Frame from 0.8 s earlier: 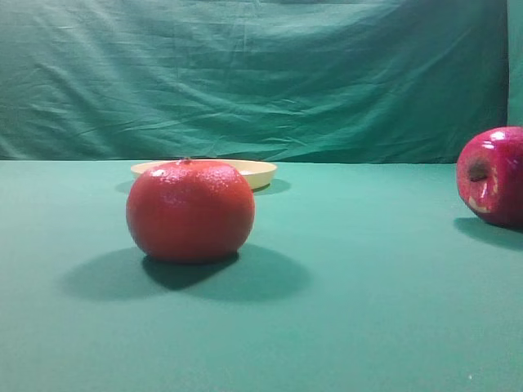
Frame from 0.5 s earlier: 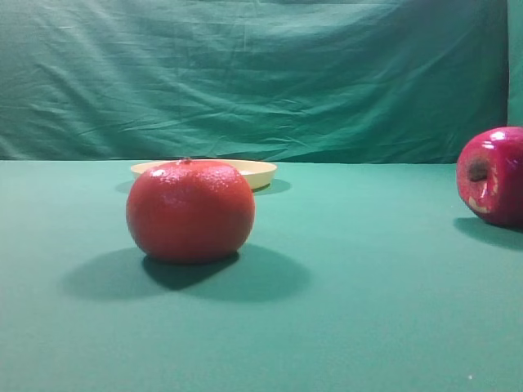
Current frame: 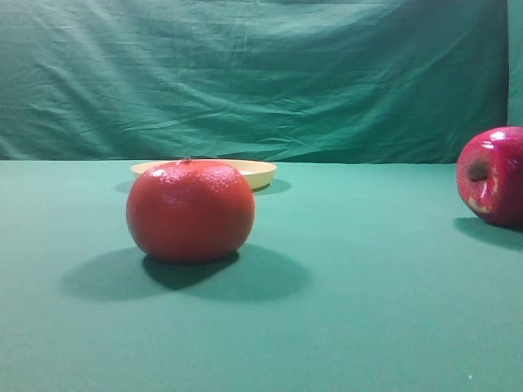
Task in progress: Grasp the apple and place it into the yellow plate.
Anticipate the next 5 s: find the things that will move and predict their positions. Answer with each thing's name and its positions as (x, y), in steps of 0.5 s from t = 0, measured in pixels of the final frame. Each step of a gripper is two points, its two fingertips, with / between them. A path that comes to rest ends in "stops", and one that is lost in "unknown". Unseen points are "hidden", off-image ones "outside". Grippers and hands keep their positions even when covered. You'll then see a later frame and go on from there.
red apple: (504, 177) (504, 177) (504, 177) (504, 177) (504, 177) (502, 177) (495, 178) (488, 178) (469, 166) (349, 41) (277, 98)
black robot gripper: outside outside outside outside outside outside outside outside (450, 173)/(494, 162) (325, 42)/(384, 50) (248, 77)/(312, 82)

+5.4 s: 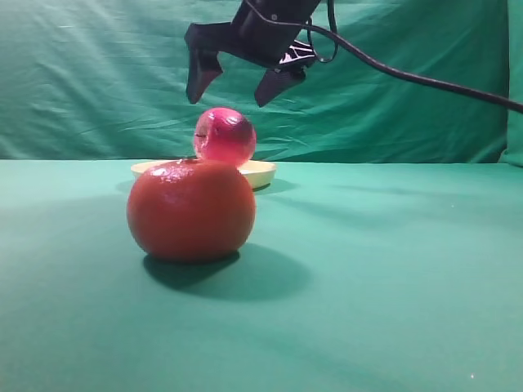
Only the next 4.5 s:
red apple: (225, 139) (235, 147) (239, 148) (237, 148) (234, 148) (237, 149) (229, 149) stops

